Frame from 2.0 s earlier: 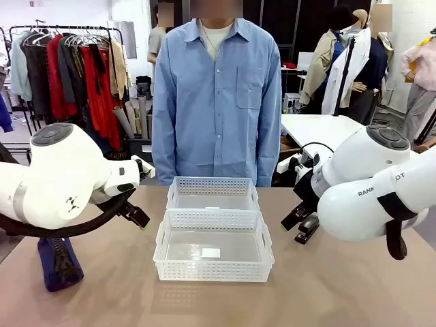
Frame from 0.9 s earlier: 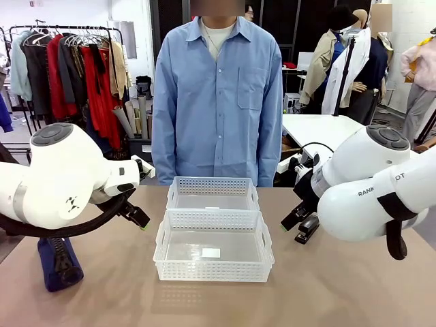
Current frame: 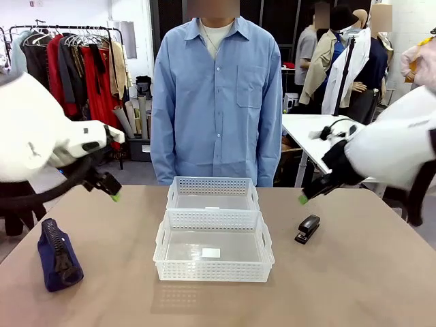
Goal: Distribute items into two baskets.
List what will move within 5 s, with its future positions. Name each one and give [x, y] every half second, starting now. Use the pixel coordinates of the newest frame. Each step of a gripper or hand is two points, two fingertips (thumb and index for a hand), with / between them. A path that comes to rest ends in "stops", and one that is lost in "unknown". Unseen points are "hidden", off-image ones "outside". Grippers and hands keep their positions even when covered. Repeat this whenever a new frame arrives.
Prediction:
hand on the left: outside outside outside [191, 176]/[185, 181] [212, 135]/[206, 138] [138, 172]/[112, 175] [121, 193]/[86, 199] [117, 198]/[81, 204] [117, 201]/[79, 208] [118, 200]/[81, 207] [121, 198]/[83, 204]
robot's left gripper: [121, 200]/[97, 190] [73, 178]/[49, 173] [35, 165]/[9, 165] [18, 149]/outside [17, 142]/outside [17, 141]/outside [18, 142]/[0, 147] [18, 142]/outside [18, 142]/outside [23, 148]/[2, 156] [37, 169]/[8, 181]
robot's right gripper: [321, 195]/[299, 203] [361, 174]/[340, 176] [391, 168]/[374, 163] [414, 163]/[400, 154] [419, 164]/[406, 154] [421, 166]/[409, 156] [423, 168]/[410, 159] stops

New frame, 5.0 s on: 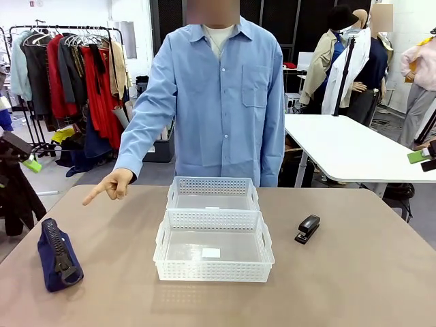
hand on the left: [121, 198]/[83, 204] [125, 197]/[88, 203] [125, 198]/[87, 204] [125, 198]/[88, 205] [125, 198]/[89, 205] [125, 198]/[89, 205] [125, 198]/[89, 205] [123, 194]/[90, 200] [151, 188]/[133, 192] [172, 183]/[168, 185] outside
robot's left gripper: [37, 169]/[8, 181] [46, 194]/[11, 206] [57, 203]/[20, 217] [64, 212]/[27, 227] [68, 222]/[31, 237] [69, 238]/[32, 253] [69, 240]/[33, 256] [63, 246]/[44, 254] [56, 250]/[53, 251] stops

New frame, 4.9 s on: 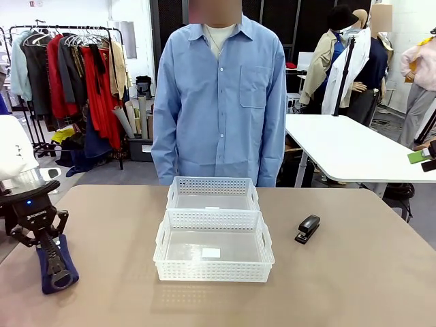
navy CAMPUS pencil case: [56, 260] [56, 260] [37, 238] [27, 200] [29, 184] [34, 173] [37, 167] stops
hand on the left: outside outside outside outside outside outside outside [208, 168]/[203, 171] [222, 146]/[216, 146] [226, 148]/[215, 151] [223, 161]/[209, 171]
robot's left gripper: [55, 251]/[53, 252] [55, 251]/[53, 252] [51, 235]/[48, 236] [34, 193]/[32, 192] [48, 169]/[46, 168] [47, 167]/[46, 166] [52, 163]/[51, 162] stops

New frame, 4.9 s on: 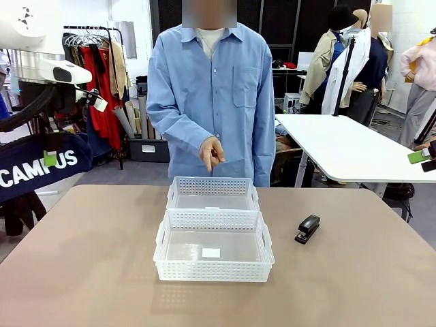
navy CAMPUS pencil case: [37, 167] [37, 167] [53, 167] [68, 167] [84, 172] [103, 184] [123, 193] [143, 201] [123, 204] [67, 201] [54, 202]
hand on the left: [223, 161]/[209, 172] [222, 160]/[210, 170] [223, 158]/[210, 168] [223, 155]/[209, 166] [224, 155]/[210, 165] [227, 147]/[214, 151] [232, 123]/[219, 115] [236, 99]/[225, 78] [236, 84]/[224, 53] [230, 83]/[214, 50] [224, 87]/[210, 57]
robot's left gripper: [52, 164]/[51, 163] [52, 164]/[51, 163] [52, 164]/[51, 163] [74, 162]/[73, 161] [101, 171]/[101, 170] [116, 185]/[117, 184] [139, 196]/[140, 195] [160, 206]/[161, 205] [158, 207]/[159, 206] [68, 202]/[69, 201] [71, 203]/[72, 202]

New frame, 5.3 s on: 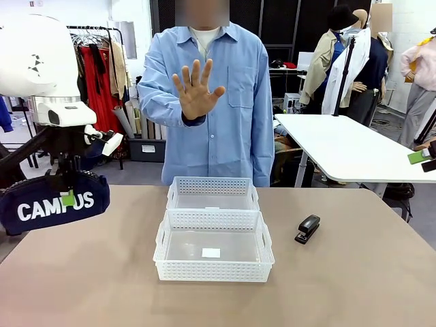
navy CAMPUS pencil case: [54, 202] [54, 202] [54, 202] [54, 202] [57, 201] [67, 195] [92, 187] [125, 176] [148, 174] [167, 173] [181, 170]
hand on the left: [223, 89]/[209, 60] [229, 91]/[217, 62] [226, 113]/[213, 101] [223, 134]/[210, 139] [220, 152]/[208, 170] [219, 154]/[206, 171] [221, 154]/[209, 171] [227, 154]/[214, 171] stops
robot's left gripper: [71, 203]/[72, 202] [71, 203]/[72, 202] [71, 203]/[72, 202] [71, 203]/[72, 202] [71, 203]/[72, 202] [76, 201]/[77, 200] [105, 184]/[106, 183] [138, 178]/[139, 178] [162, 172]/[163, 172] [179, 176]/[180, 176] [192, 169]/[193, 169]

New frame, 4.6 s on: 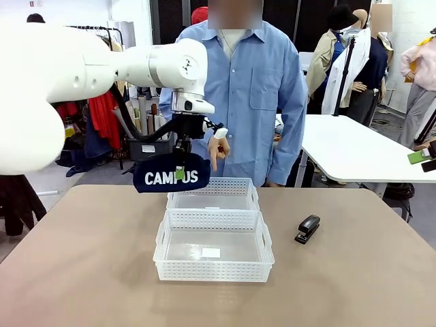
navy CAMPUS pencil case: [171, 172] [183, 170] [196, 170] [203, 174] [208, 183] [210, 190] [210, 195] [210, 197] [209, 200] stops
hand on the left: [228, 154]/[215, 170] [229, 154]/[216, 170] [229, 154]/[216, 170] [229, 153]/[217, 170] outside outside [216, 151]/[208, 155] outside outside outside outside
robot's left gripper: [182, 177]/[182, 177] [195, 168]/[195, 167] [204, 172]/[204, 172] [211, 176]/[211, 175] [216, 185]/[217, 184] [218, 192]/[219, 191] [219, 198]/[220, 197] [218, 199]/[219, 198] [217, 201]/[220, 197] [212, 198]/[219, 189] [205, 187]/[213, 180]

